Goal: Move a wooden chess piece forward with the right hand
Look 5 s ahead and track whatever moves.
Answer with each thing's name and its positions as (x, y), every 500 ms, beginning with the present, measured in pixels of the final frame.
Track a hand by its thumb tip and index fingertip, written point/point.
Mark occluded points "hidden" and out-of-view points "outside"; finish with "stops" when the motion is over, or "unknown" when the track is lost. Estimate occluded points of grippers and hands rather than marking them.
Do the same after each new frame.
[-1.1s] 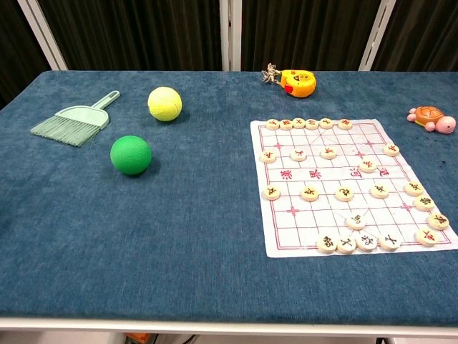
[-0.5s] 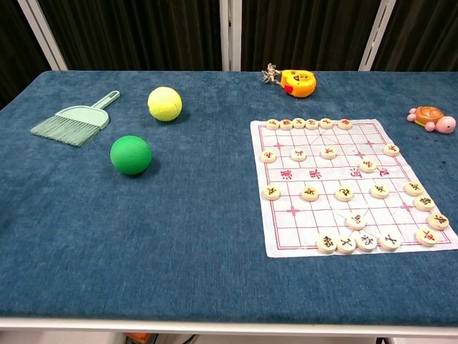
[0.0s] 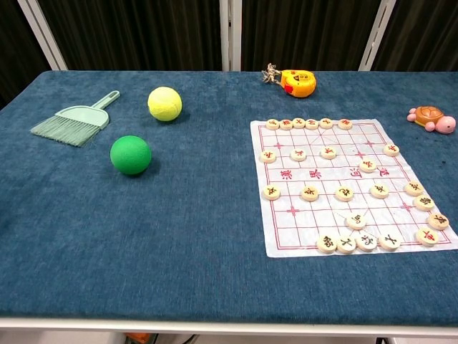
round wooden chess piece with black character: (414, 188) (414, 188) (414, 188) (414, 188) (414, 188) (414, 188) (417, 190) (420, 182) (418, 176) (413, 175) (410, 175)
right robot hand: outside outside (457, 165)/(429, 126) (456, 184)/(414, 152) (444, 195)/(404, 170) (433, 196)/(401, 179) (431, 195)/(406, 183) (432, 187)/(411, 176) (429, 182)/(408, 170) (426, 180)/(399, 160) (433, 171)/(384, 116)

